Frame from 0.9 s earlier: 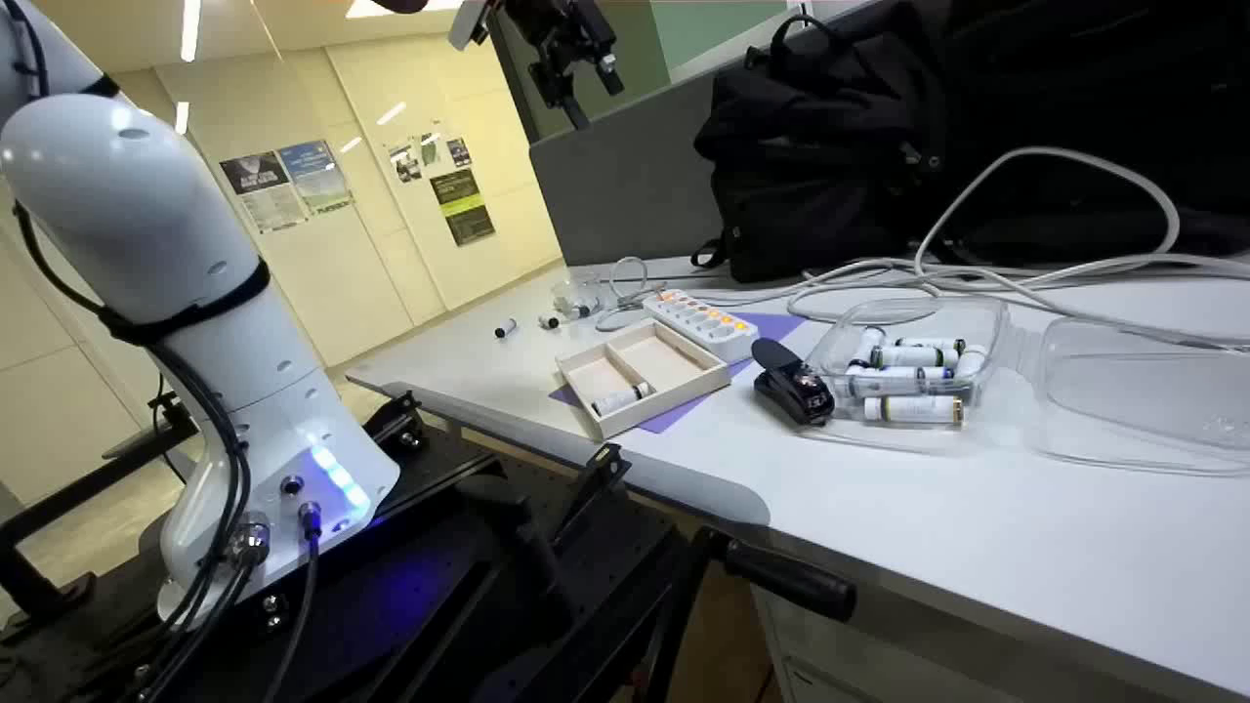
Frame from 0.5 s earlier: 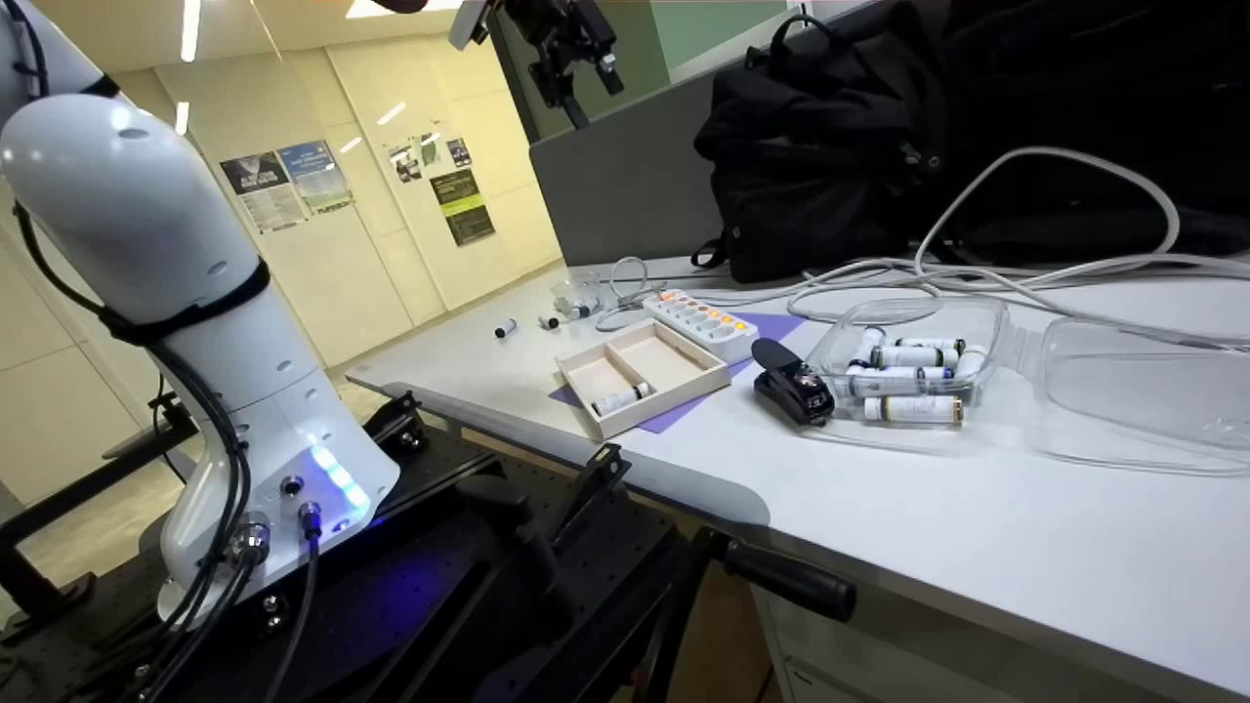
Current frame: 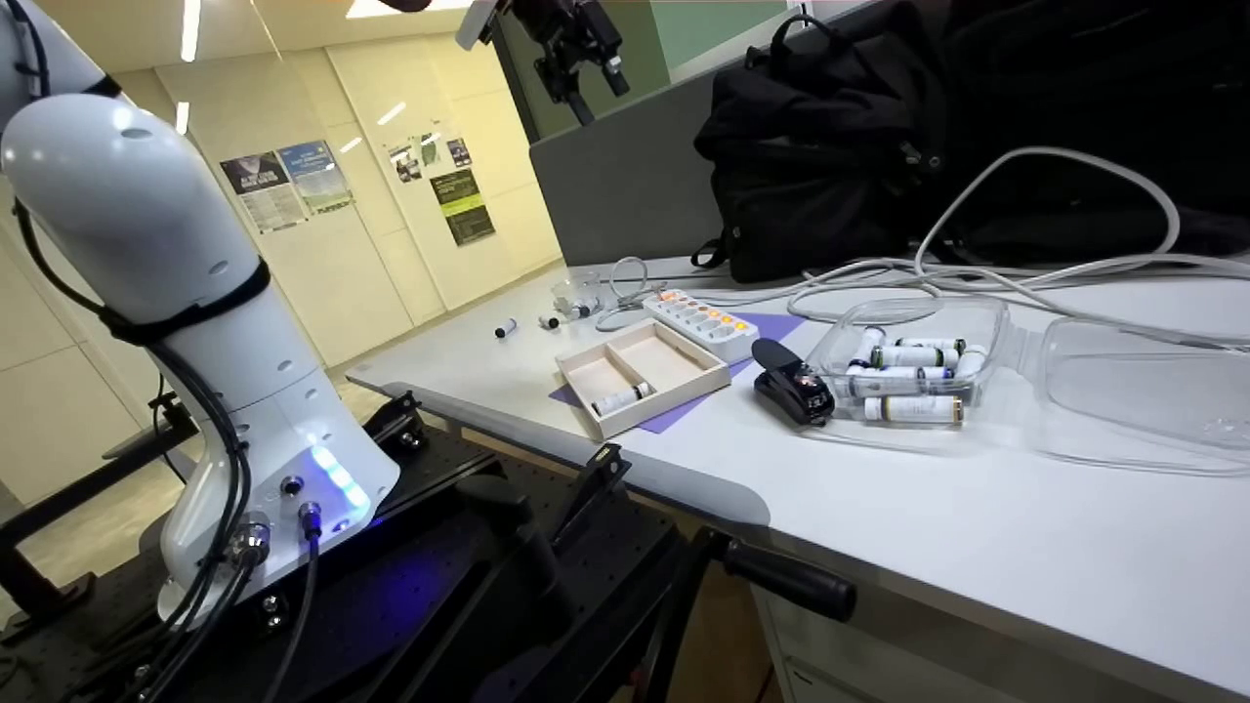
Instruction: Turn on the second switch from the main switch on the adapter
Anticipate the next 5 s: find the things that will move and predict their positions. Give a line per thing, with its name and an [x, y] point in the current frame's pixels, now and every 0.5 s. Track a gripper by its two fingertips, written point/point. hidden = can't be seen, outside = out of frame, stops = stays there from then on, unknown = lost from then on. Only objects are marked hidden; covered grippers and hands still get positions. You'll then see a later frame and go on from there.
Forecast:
gripper: [624, 91]/[591, 119] [677, 128]/[645, 130] [685, 203]/[668, 201] [680, 231]/[680, 231] [671, 242]/[670, 242] [671, 242]/[670, 242] [671, 243]/[671, 243] [686, 252]/[686, 252] [683, 275]/[683, 275] [687, 295]/[687, 295] [688, 296]/[688, 296]

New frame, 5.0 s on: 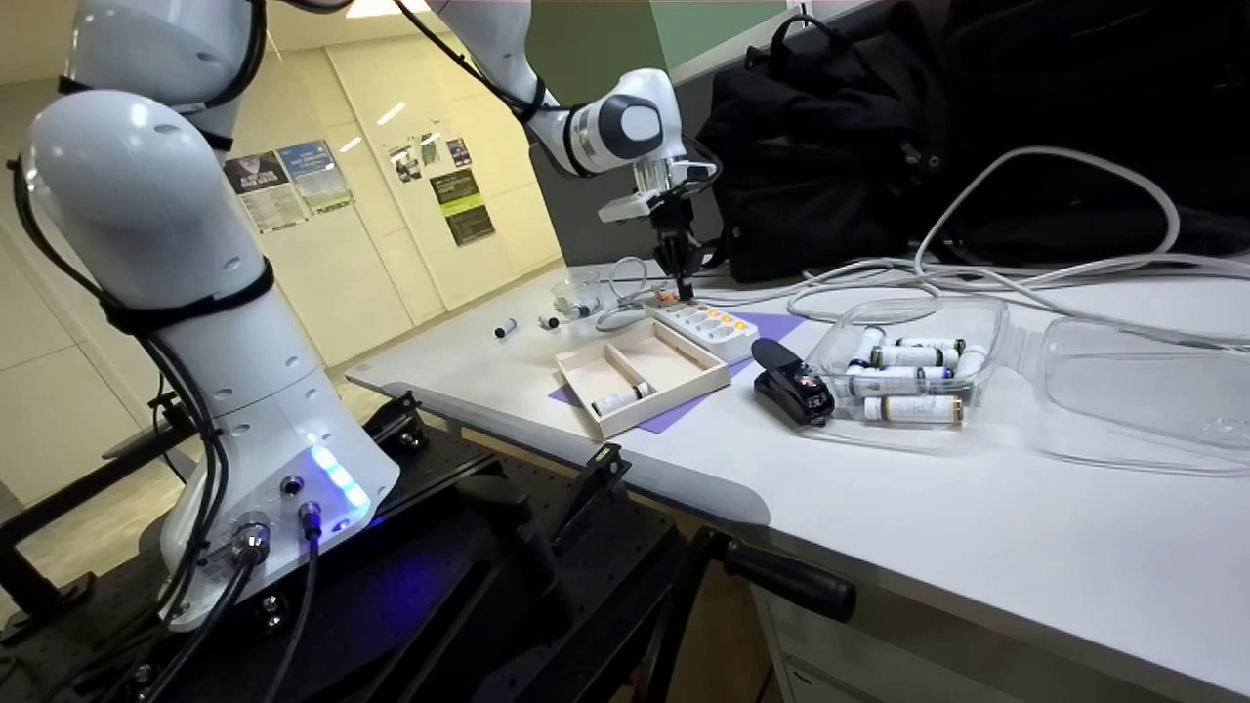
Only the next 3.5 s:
gripper: [688, 296]/[688, 296] [699, 294]/[699, 294] [701, 297]/[700, 297] [697, 298]/[697, 298] [698, 299]/[698, 299] [701, 301]/[700, 301] [707, 303]/[706, 303] [694, 264]/[693, 264]

